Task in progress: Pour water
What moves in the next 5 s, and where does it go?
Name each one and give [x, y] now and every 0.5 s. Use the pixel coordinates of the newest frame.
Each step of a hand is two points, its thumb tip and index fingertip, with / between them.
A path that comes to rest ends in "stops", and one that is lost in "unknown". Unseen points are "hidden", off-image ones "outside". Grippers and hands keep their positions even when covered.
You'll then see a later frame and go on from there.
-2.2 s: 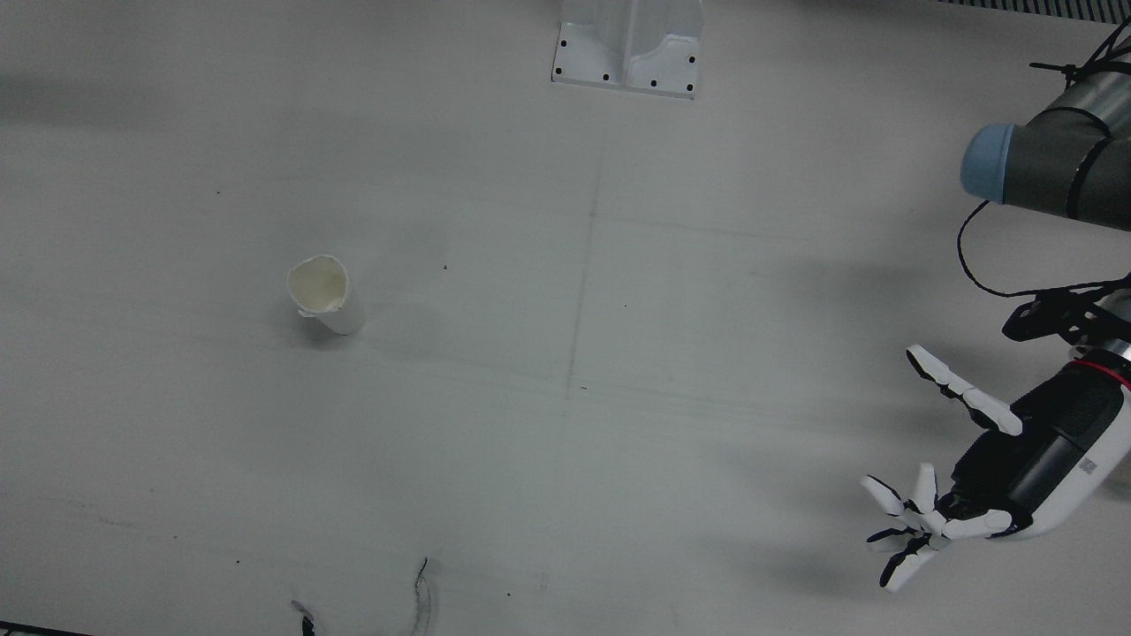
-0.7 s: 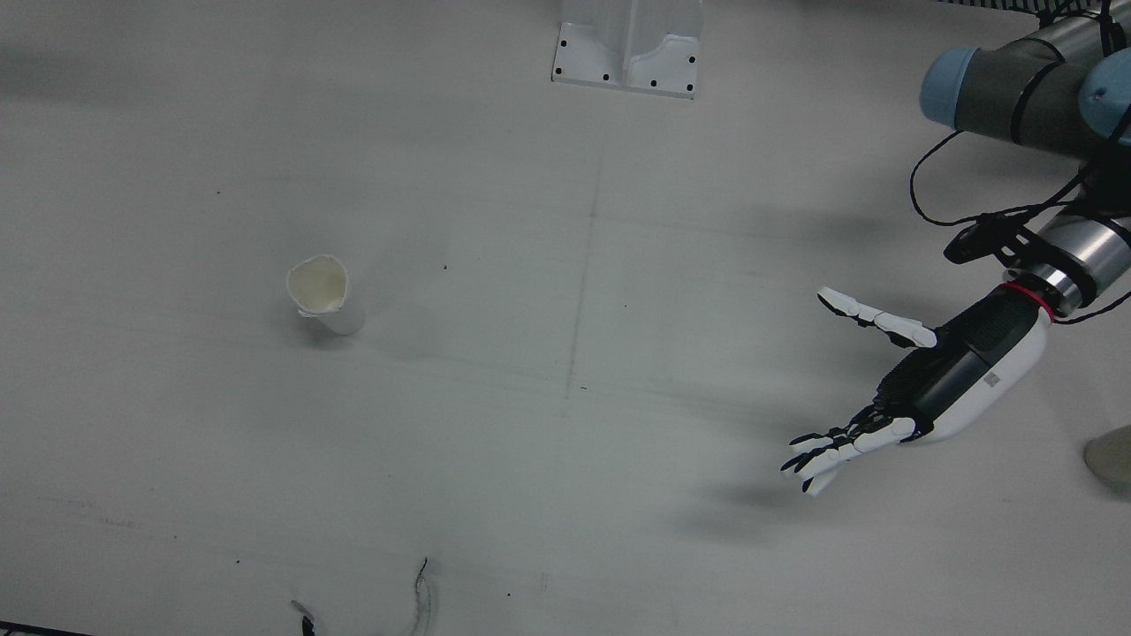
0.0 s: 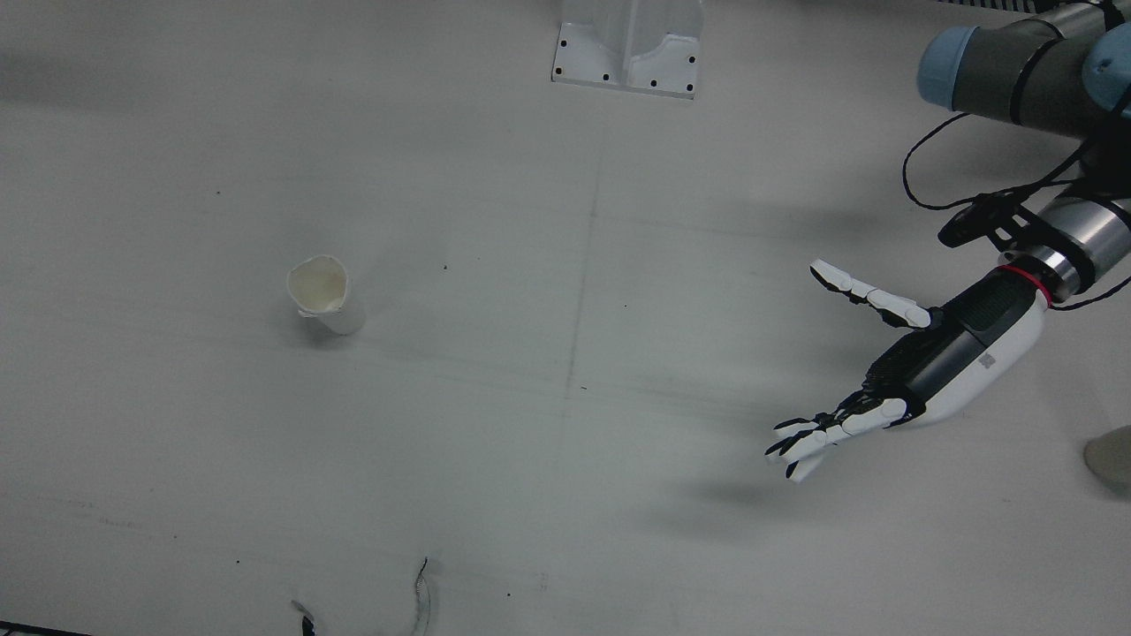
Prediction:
right robot hand: [813, 265]/[783, 458] [849, 251]/[831, 479] [945, 280]/[940, 514] [1122, 373]/[1129, 565] outside outside outside outside outside outside [1120, 383]/[1129, 512]

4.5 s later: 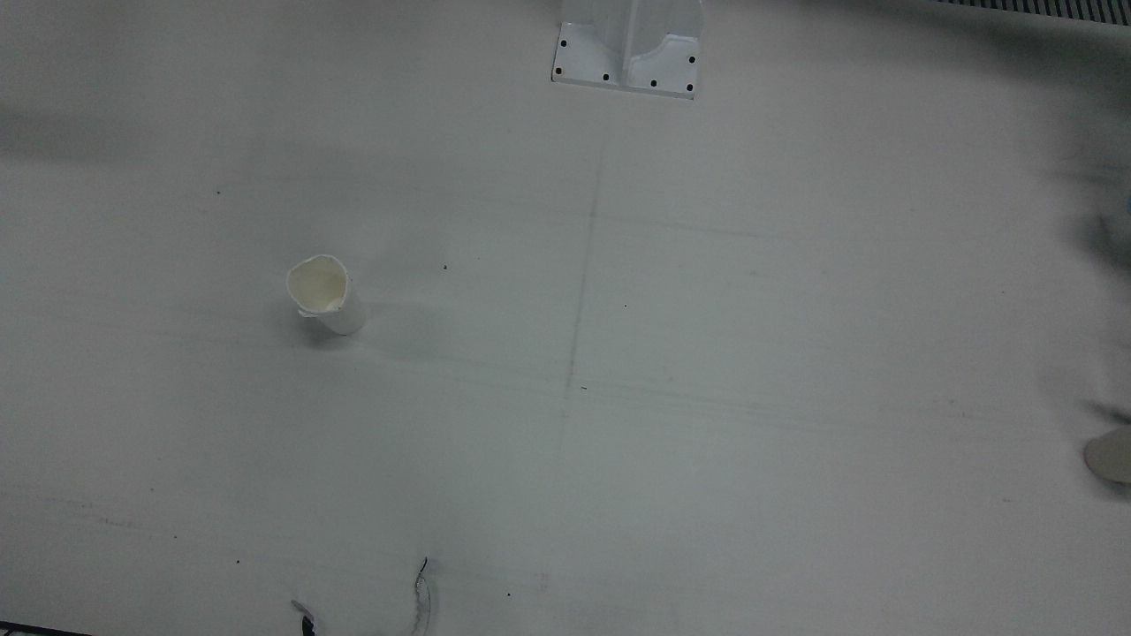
beige cup: [1119, 456] [1119, 456] [1119, 456] [1119, 456] [1122, 443] [1125, 429] [1127, 415] [1124, 393] [1122, 375] stops
left robot hand: outside outside outside outside outside outside outside outside [154, 247]/[40, 390] [308, 249]/[183, 376] [326, 255]/[206, 375]
right robot hand: outside [1120, 383]/[1129, 512] [1107, 389]/[1129, 505] [1092, 397]/[1129, 495] [1096, 405]/[1125, 475] [1101, 413]/[1119, 454] [1105, 419]/[1112, 433] [1090, 398]/[1098, 410] [1078, 382]/[1086, 392] stops

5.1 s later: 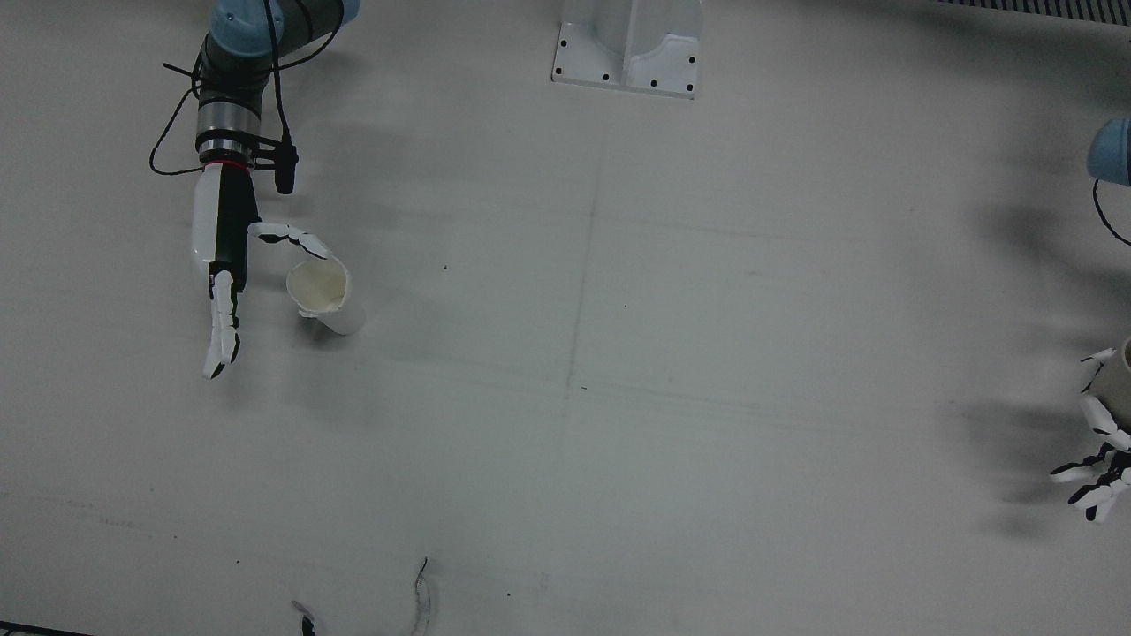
white paper cup: [323, 293] [327, 293] [329, 293] [329, 292] [329, 290] [330, 289] [332, 288] [330, 286] [304, 274] [278, 262] [261, 237]
beige cup: [1122, 380] [1121, 384] [1121, 385] [1123, 385] [1124, 385] [1124, 385] [1124, 385] [1123, 384] [1115, 373] [1106, 363] [914, 322]
left robot hand: [329, 256]/[210, 375] [345, 265]/[236, 383] [356, 264]/[252, 384] [363, 255]/[261, 379] [367, 254]/[268, 377] [370, 257]/[275, 375] [370, 265]/[286, 368] [366, 275]/[299, 356] [339, 270]/[290, 341] [312, 264]/[281, 325] [297, 241]/[278, 296]
right robot hand: [1082, 389]/[1085, 399] [1080, 392]/[1083, 403] [1081, 393]/[1083, 403] [1084, 391]/[1086, 402] [1085, 390]/[1086, 401] [1085, 390]/[1085, 401] [1085, 390]/[1086, 401] [1083, 389]/[1087, 400] [1071, 380]/[1076, 390] [1058, 371]/[1065, 380] [894, 334]/[872, 339]

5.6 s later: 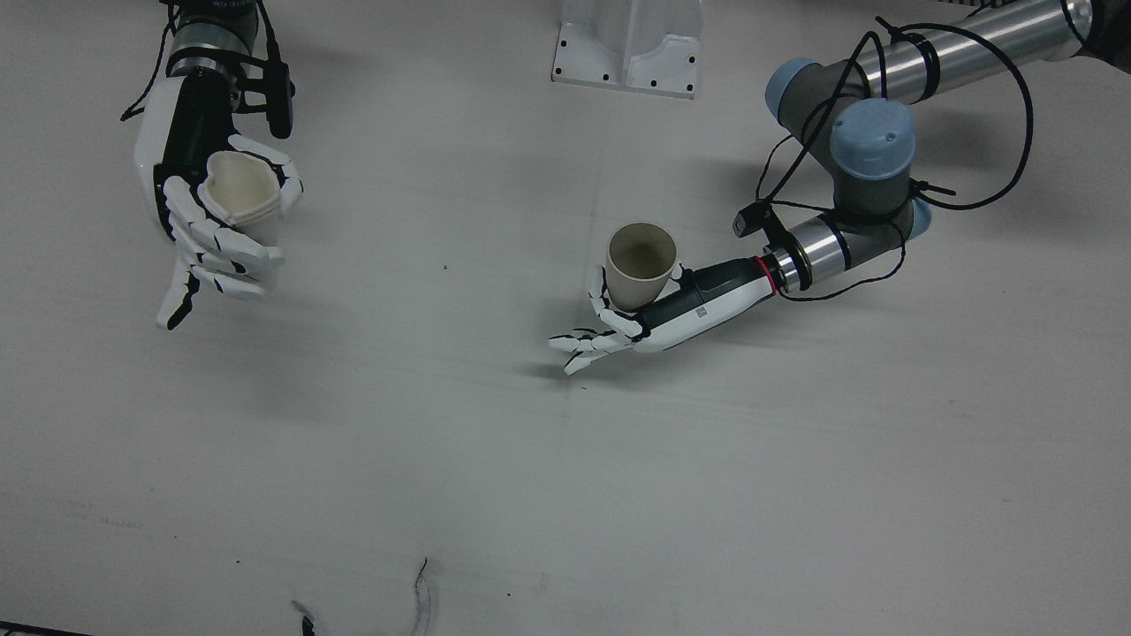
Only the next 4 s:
white paper cup: [244, 203] [331, 181] [419, 160] [467, 136] [411, 121] [303, 122] [204, 129] [198, 192] [191, 255]
beige cup: [638, 267] [604, 229] [570, 192] [550, 169] [660, 221] [903, 338] [1126, 445] hidden hidden
left robot hand: [285, 208]/[276, 258] [378, 184]/[377, 236] [471, 160]/[478, 215] [523, 134]/[536, 189] [466, 119]/[465, 175] [352, 119]/[317, 183] [246, 126]/[182, 197] [233, 190]/[182, 267] [220, 255]/[182, 338]
right robot hand: [661, 283]/[597, 283] [628, 243]/[563, 255] [596, 203]/[529, 228] [577, 177]/[510, 211] [676, 227]/[623, 257] [892, 343]/[873, 366] [1090, 449]/[1101, 465] outside outside

